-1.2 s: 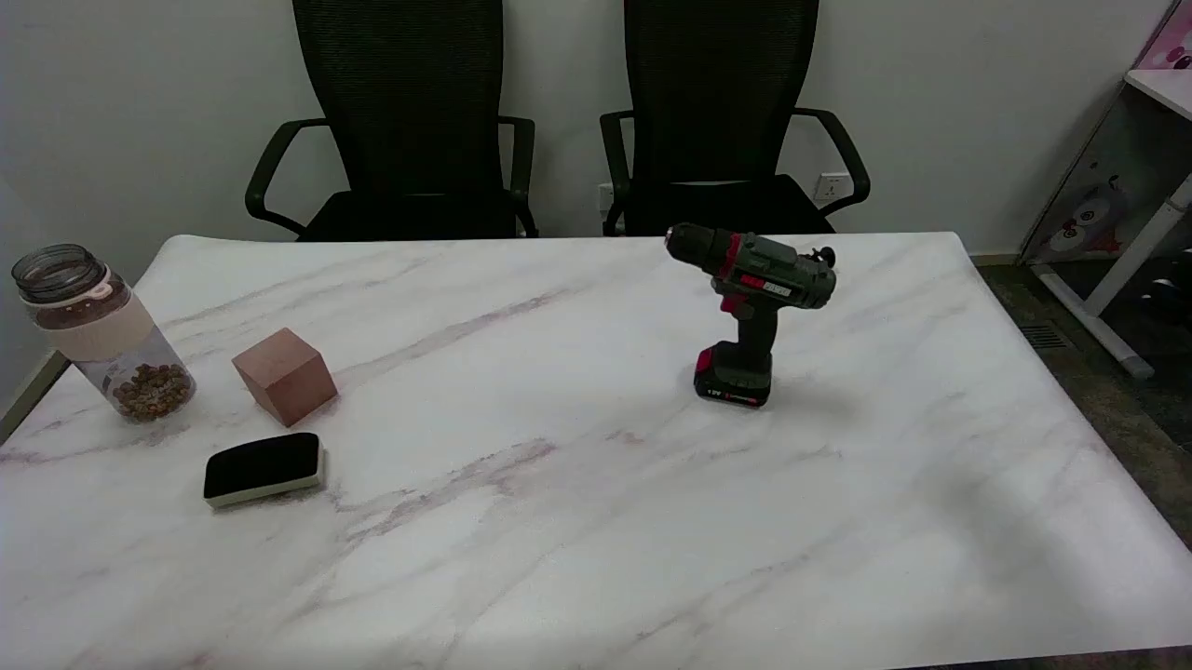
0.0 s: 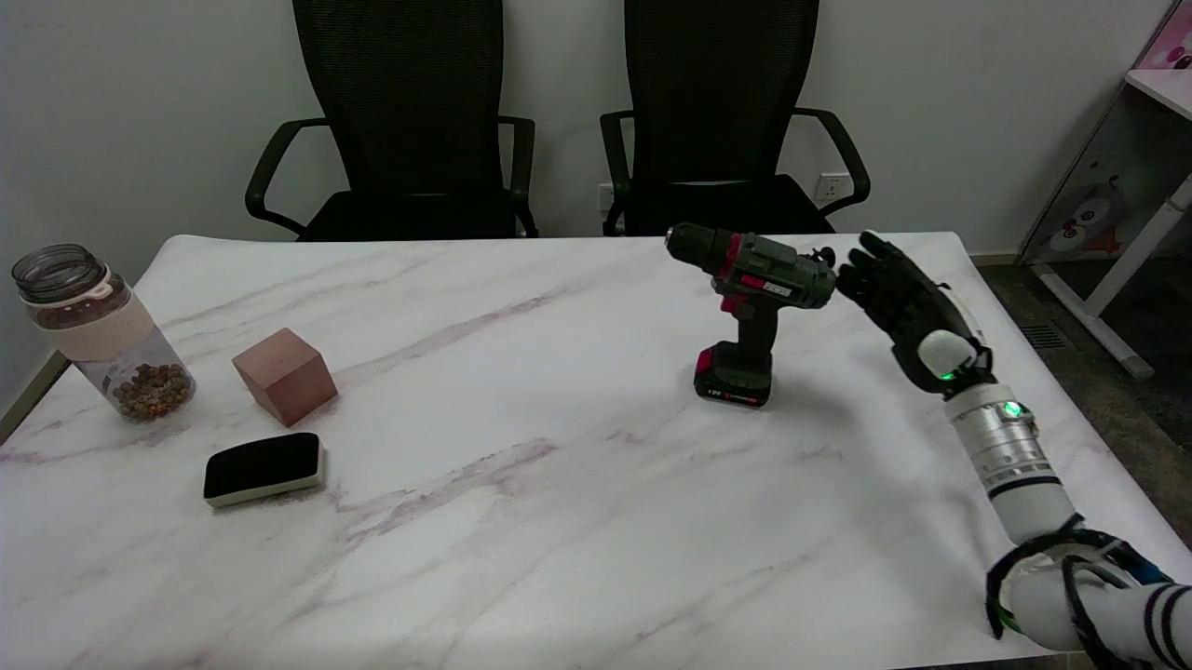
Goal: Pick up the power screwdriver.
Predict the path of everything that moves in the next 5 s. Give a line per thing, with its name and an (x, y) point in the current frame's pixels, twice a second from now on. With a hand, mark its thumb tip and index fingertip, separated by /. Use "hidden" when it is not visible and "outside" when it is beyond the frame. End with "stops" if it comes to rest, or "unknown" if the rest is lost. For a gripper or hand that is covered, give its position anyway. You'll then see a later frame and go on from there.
five-fingered robot hand: (929, 342)/(864, 234) (875, 331)/(814, 231) (831, 325)/(774, 231) (808, 328)/(750, 236) (794, 331)/(738, 246) (777, 328)/(729, 261) (751, 312)/(715, 280) (753, 317)/(715, 282) (753, 323)/(713, 287) (733, 322)/(705, 296) (717, 318)/(705, 302)

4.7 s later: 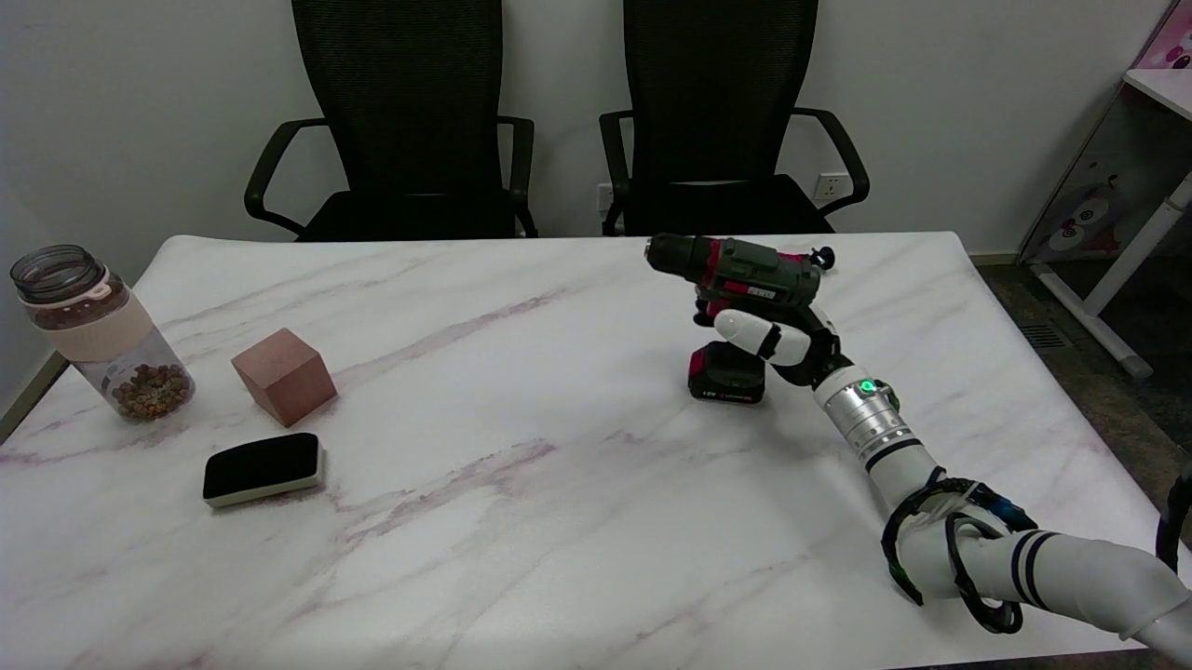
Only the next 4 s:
green and red power screwdriver: (736, 309) (743, 311) (745, 307) (745, 298) (741, 279) (735, 253) (722, 199) (695, 162) (661, 156)
five-fingered robot hand: (721, 320)/(700, 300) (715, 316)/(708, 303) (716, 312)/(714, 295) (712, 299)/(715, 281) (698, 275)/(709, 258) (684, 243)/(701, 229) (668, 188)/(686, 175) (657, 152)/(656, 142) (646, 128)/(622, 136)

